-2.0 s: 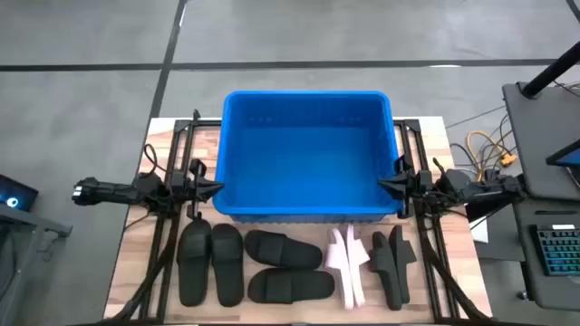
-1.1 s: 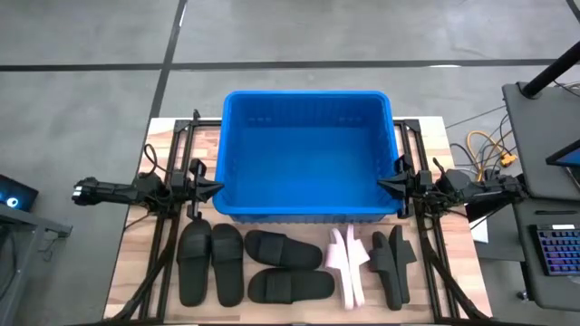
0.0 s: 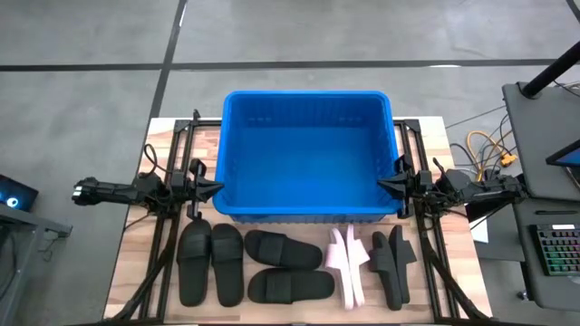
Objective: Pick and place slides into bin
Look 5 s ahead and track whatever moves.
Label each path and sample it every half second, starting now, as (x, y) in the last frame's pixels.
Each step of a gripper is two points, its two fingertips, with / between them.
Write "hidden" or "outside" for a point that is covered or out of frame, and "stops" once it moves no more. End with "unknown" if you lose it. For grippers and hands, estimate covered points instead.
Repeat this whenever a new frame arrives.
robot's left gripper: (225, 187)/(225, 187) (225, 187)/(225, 187) (225, 187)/(225, 187) (225, 187)/(225, 187) (211, 170)/(211, 170) (200, 155)/(195, 165) (207, 135)/(202, 146) (239, 143)/(236, 154) (253, 151)/(251, 161) stops
robot's right gripper: (378, 180)/(378, 180) (378, 180)/(378, 180) (379, 179)/(379, 179) (401, 162)/(401, 162) (417, 150)/(417, 150) (385, 153)/(385, 145) (381, 178)/(379, 166) (391, 229)/(388, 217) (390, 275)/(388, 262) (382, 285)/(380, 272) (380, 275)/(379, 263)

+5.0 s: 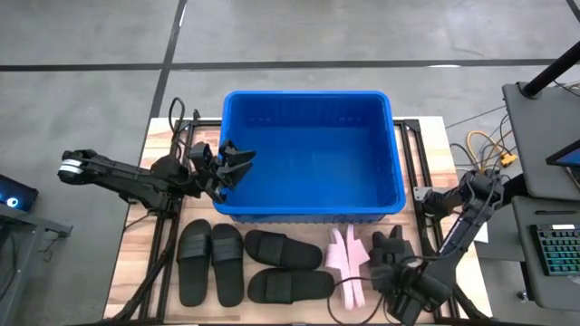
black slide sandal: (385, 270) (385, 270) (384, 270) (385, 270) (385, 270) (385, 271) (387, 277) (388, 284) (389, 281) (387, 241) (386, 202)
robot's right gripper: (380, 275)/(379, 263) (379, 275)/(378, 263) (377, 274)/(376, 263) (377, 270)/(377, 260) (380, 261)/(380, 261) (382, 264)/(382, 263) (383, 266)/(383, 266) (388, 273)/(388, 273) (385, 286)/(385, 286) (381, 250)/(381, 250) (387, 183)/(387, 183)

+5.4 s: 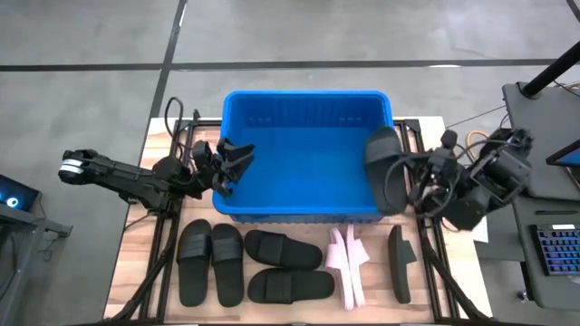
black slide sandal: (385, 170) (378, 160) (359, 159) (351, 146) (348, 147) (349, 149) (352, 150) (354, 151) (357, 153) stops
robot's left gripper: (253, 144)/(253, 153) (249, 133)/(251, 140) (247, 126)/(250, 133) stops
robot's right gripper: (396, 153)/(396, 153) (395, 140)/(396, 140) (368, 145)/(368, 144) (355, 125)/(355, 124) (348, 129)/(348, 129) (343, 131)/(343, 130) (346, 134)/(346, 134) (353, 143)/(355, 135) (358, 148)/(361, 136) (358, 152)/(355, 141) (343, 143)/(346, 131)

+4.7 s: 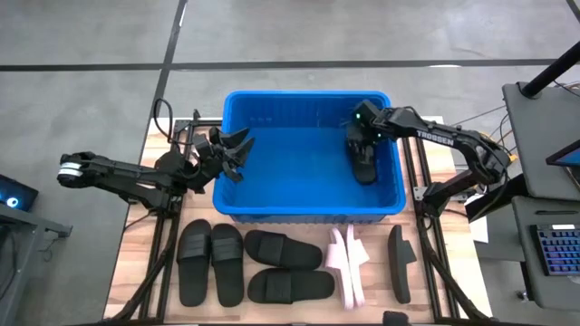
robot's right gripper: (353, 147)/(355, 136) (350, 146)/(352, 133) (390, 204)/(391, 191) (403, 249)/(404, 234) (419, 274)/(423, 259) (415, 266)/(422, 254) (421, 265)/(424, 251) (416, 265)/(417, 250) (417, 270)/(417, 256) (411, 266)/(412, 253) (410, 260)/(410, 259)

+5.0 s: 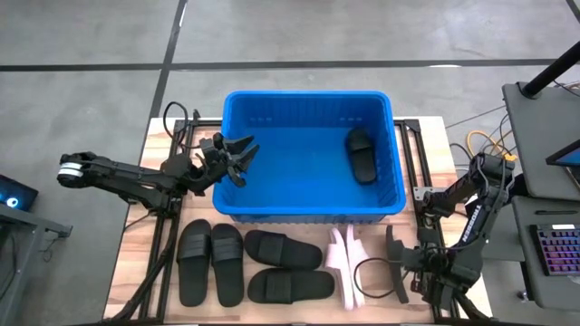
black slide sandal: (397, 263) (401, 267) (399, 270) (396, 271) (393, 269) (376, 243) (363, 210) (357, 177) (351, 144) (361, 141) (365, 146)
robot's left gripper: (253, 136)/(257, 143) (253, 136)/(257, 144) (253, 136)/(257, 143) (253, 136)/(257, 143) (253, 136)/(257, 143) (253, 136)/(257, 143) (253, 136)/(257, 143) (240, 128)/(244, 136) (228, 122)/(233, 131) (234, 125)/(240, 134) (235, 125)/(241, 135)
robot's right gripper: (410, 260)/(410, 259) (415, 261)/(415, 261) (410, 259)/(410, 259) (404, 259)/(404, 258) (398, 254)/(398, 254) (383, 231)/(383, 231) (365, 169)/(365, 169) (361, 123)/(361, 123) (355, 124)/(355, 124) (369, 125)/(369, 125) (377, 133)/(377, 133)

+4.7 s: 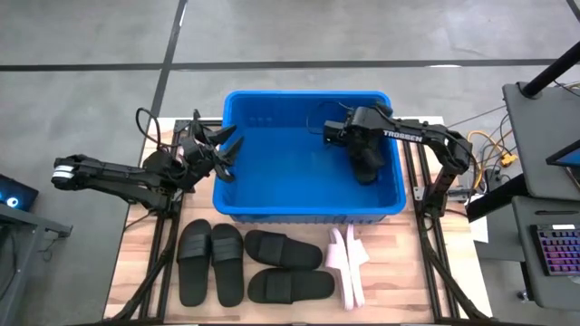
black slide sandal: (366, 143) (364, 148) (363, 152) (363, 151) (364, 150) (364, 150) (362, 153) stops
robot's right gripper: (373, 127)/(373, 127) (374, 136)/(374, 135) (369, 139)/(370, 138) (368, 143)/(371, 134) (369, 140)/(370, 135) (369, 141)/(369, 141) (371, 138)/(371, 138) (371, 137)/(375, 132) (350, 133)/(355, 128) (356, 180)/(357, 172) (378, 233)/(378, 226)

